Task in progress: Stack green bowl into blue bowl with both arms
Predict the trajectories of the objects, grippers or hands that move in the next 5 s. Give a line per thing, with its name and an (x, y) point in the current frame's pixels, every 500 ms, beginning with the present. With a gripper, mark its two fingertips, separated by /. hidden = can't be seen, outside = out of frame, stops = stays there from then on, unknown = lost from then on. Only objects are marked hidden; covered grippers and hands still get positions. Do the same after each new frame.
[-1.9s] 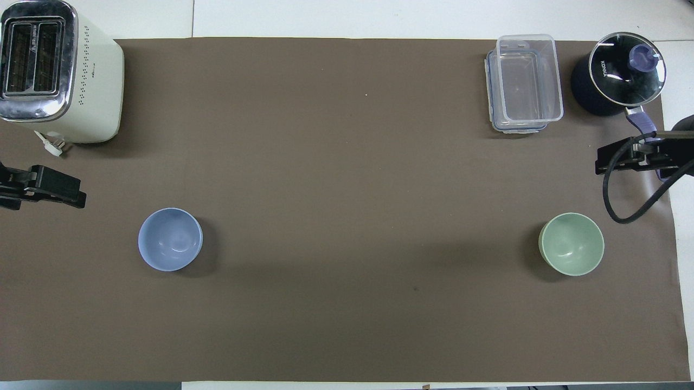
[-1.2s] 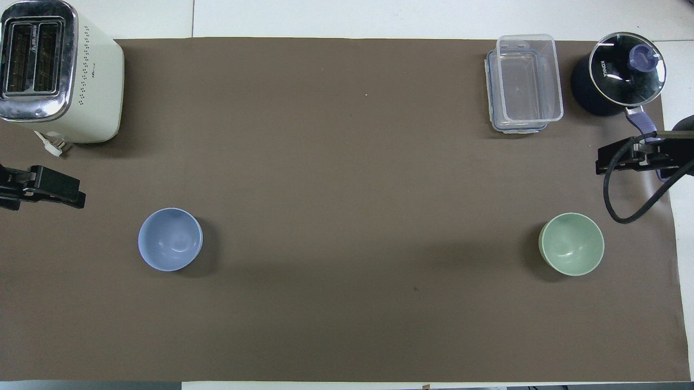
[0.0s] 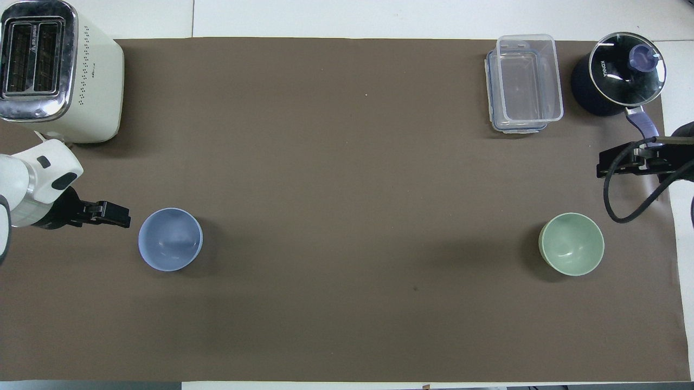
blue bowl: (170, 239) (170, 239) (170, 239) (170, 242) (169, 243) (216, 206) (345, 236) (350, 241) stops
green bowl: (571, 244) (571, 244) (571, 244) (571, 244) (571, 244) (572, 242) (590, 222) (581, 205) (502, 194) (434, 197) (381, 221)
robot's left gripper: (126, 224)/(81, 224) (143, 233)/(102, 229) (146, 238)/(117, 233) (139, 236)/(137, 236) (135, 234)/(134, 233) (228, 203)/(226, 203) (312, 236)/(311, 236) (321, 240)/(319, 240) (317, 230)/(289, 233) (170, 173)/(121, 185) (104, 196)/(44, 199)
robot's right gripper: (659, 178)/(602, 173) (641, 212)/(593, 207) (634, 231)/(591, 229) (622, 237)/(582, 238) (603, 241)/(586, 243) (599, 239)/(597, 239) (620, 218)/(618, 218) (610, 196)/(608, 197) (535, 186)/(533, 186) (460, 205)/(458, 204) (401, 222)/(399, 222)

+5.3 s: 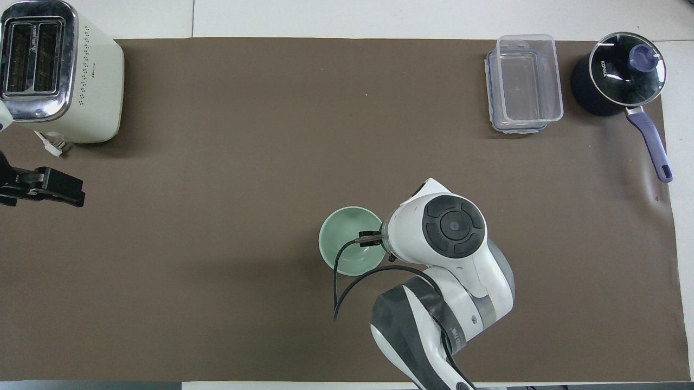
robot's left gripper: (75, 198)/(9, 198) (86, 187)/(26, 187) (82, 187)/(20, 188) (80, 182)/(18, 184) (83, 174)/(21, 175) (85, 175)/(23, 175) (84, 178)/(22, 179) (79, 181)/(16, 183) stops
robot's right gripper: (385, 238)/(384, 238) (388, 240)/(386, 240) (387, 241)/(386, 241) (387, 240)/(385, 240) (385, 239)/(384, 240) (382, 239)/(381, 239) (389, 236)/(372, 239) (441, 219)/(397, 222) (529, 208)/(482, 203) (596, 180)/(544, 169) (635, 172)/(578, 162)

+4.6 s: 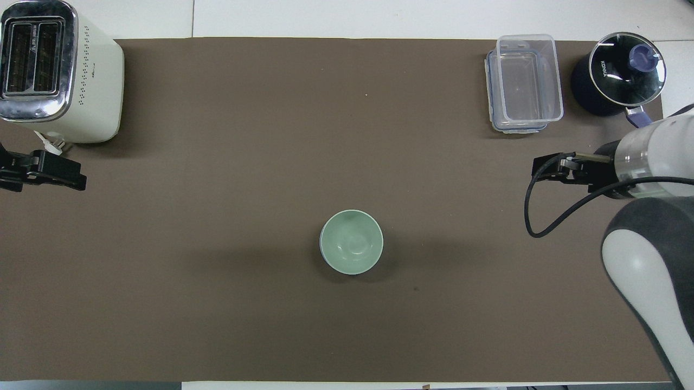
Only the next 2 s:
robot's right gripper: (606, 174)/(554, 162) (639, 172)/(581, 162) stops

